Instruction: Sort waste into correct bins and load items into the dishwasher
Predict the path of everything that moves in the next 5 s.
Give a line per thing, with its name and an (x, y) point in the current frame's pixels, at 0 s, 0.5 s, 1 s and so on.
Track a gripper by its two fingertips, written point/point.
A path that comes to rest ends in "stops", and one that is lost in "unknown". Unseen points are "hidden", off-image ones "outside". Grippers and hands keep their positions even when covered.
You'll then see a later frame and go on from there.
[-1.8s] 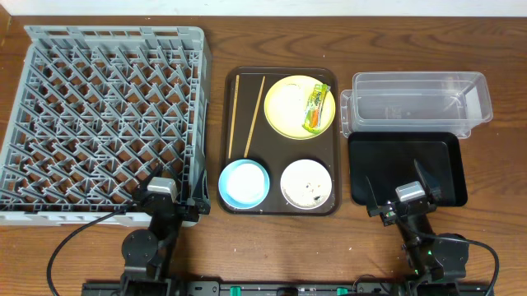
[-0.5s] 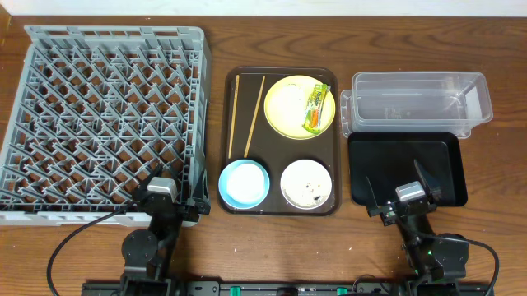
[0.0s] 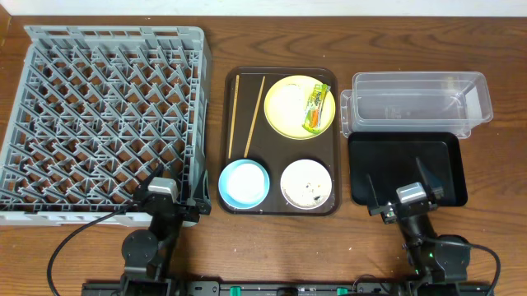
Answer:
crumpled white napkin: (290, 100) (290, 100) (290, 100) (290, 100) (290, 100) (293, 103) (312, 80) (342, 66) (386, 104) hidden (390, 118)
robot's left gripper: (163, 166)/(204, 171) (165, 166)/(206, 172) (165, 159)/(205, 166) (181, 131)/(220, 135) (203, 133)/(237, 143) (201, 147)/(236, 153) stops
robot's right gripper: (369, 175)/(415, 160) (361, 180)/(405, 162) (360, 177)/(403, 159) (358, 131)/(398, 122) (296, 125)/(330, 117) (281, 97)/(305, 93) (294, 107)/(294, 107) (357, 71)/(357, 71) (367, 82)/(382, 87) (295, 101)/(318, 99) (315, 112)/(315, 112)

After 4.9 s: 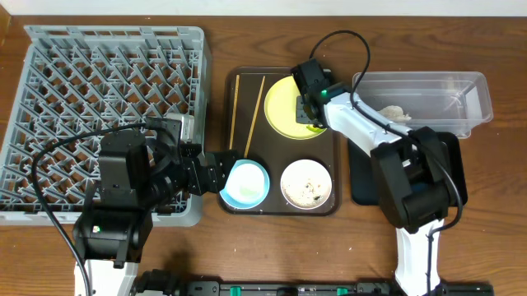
green and yellow snack wrapper: (315, 109) (347, 106) (379, 104) (386, 105) stops
white bowl: (306, 184) (306, 184) (306, 184) (306, 184) (306, 184) (306, 184) (306, 184) (313, 181) (320, 181) (322, 170) (337, 165)
rice and food scraps: (307, 186) (307, 186) (307, 186) (307, 186) (307, 186) (307, 186) (307, 186) (315, 183) (322, 183) (324, 172) (343, 168)
robot's right gripper: (312, 111)/(319, 111) (349, 93)/(349, 93) (405, 92)/(416, 100) (410, 81)/(425, 91) (334, 117)/(347, 119) (275, 181)/(291, 174) (279, 190)/(293, 184) (293, 184)/(297, 183) (295, 180)/(299, 180) (300, 167)/(300, 167) (324, 158)/(324, 158)

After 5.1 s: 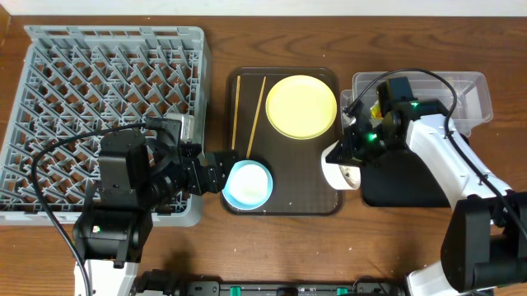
white bowl: (341, 165) (346, 162) (355, 156) (379, 144) (387, 145) (387, 144) (386, 145) (381, 154) (366, 162) (338, 168) (310, 173)
rice and food scraps: (348, 169) (353, 166) (357, 164) hidden (399, 176) (399, 176) (399, 176) (399, 176) (399, 174) (399, 171) (399, 167)
robot's right gripper: (328, 160)/(328, 160) (329, 163)/(329, 163) (349, 150)/(349, 150) (380, 133)/(380, 133) (394, 139)/(394, 139) (394, 137)/(394, 137) (391, 141)/(391, 141) (387, 143)/(387, 143) (376, 147)/(376, 147) (314, 167)/(314, 167) (292, 183)/(305, 176)

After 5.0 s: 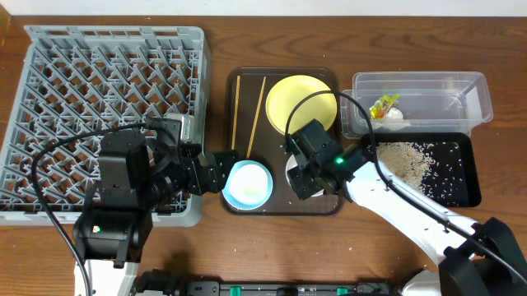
white cup: (249, 183) (249, 183) (249, 183) (259, 151) (259, 133) (250, 138) (242, 149) (240, 151) (242, 152) (213, 135) (162, 118)
robot's left gripper: (201, 147)/(236, 153) (200, 153)/(234, 158) (165, 160)/(202, 150) (175, 152)/(207, 142) (221, 147)/(225, 139) (238, 159)/(240, 159) (238, 156)/(239, 159) (238, 155)/(239, 160) (238, 156)/(238, 160) (227, 147)/(230, 149) (148, 125)/(153, 117)
robot's right gripper: (292, 183)/(305, 176) (268, 162)/(286, 153) (259, 180)/(267, 177) (273, 142)/(273, 142) (272, 120)/(272, 120) (260, 127)/(260, 127) (250, 137)/(250, 137) (251, 135)/(251, 135) (247, 138)/(247, 138) (270, 124)/(275, 108) (287, 135)/(303, 125)

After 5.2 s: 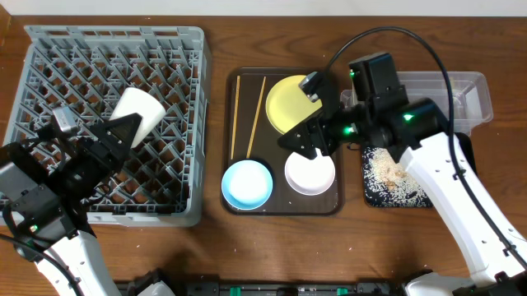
white cup: (137, 116) (86, 160) (89, 192) (95, 193) hidden hidden hidden hidden hidden hidden hidden
robot's left gripper: (133, 131)/(137, 118) (78, 188)/(93, 160) (79, 206)/(96, 180) (81, 201)/(104, 166) (153, 153)/(198, 153) (157, 152)/(205, 159) stops
robot's right gripper: (280, 142)/(298, 129) (277, 145)/(296, 131) (278, 149)/(299, 134) (279, 148)/(299, 134) (286, 130)/(320, 117) (287, 131)/(324, 118) (302, 130)/(341, 111) (344, 149)/(388, 130) (371, 173)/(416, 163) stops

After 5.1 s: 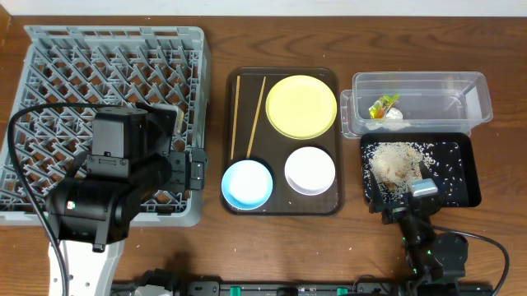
wooden chopstick: (236, 118) (236, 118) (236, 118) (234, 118) (233, 118) (234, 118) (231, 118) (203, 122) (180, 125) hidden hidden
robot's left gripper: (157, 152)/(205, 158) (198, 109)/(241, 117) (229, 107)/(254, 110) (236, 115)/(248, 116) (237, 119)/(251, 120) (231, 110)/(245, 111) (236, 119)/(240, 119) (224, 107)/(225, 107) (171, 120)/(173, 120) (190, 114)/(210, 116) (240, 113)/(258, 117)

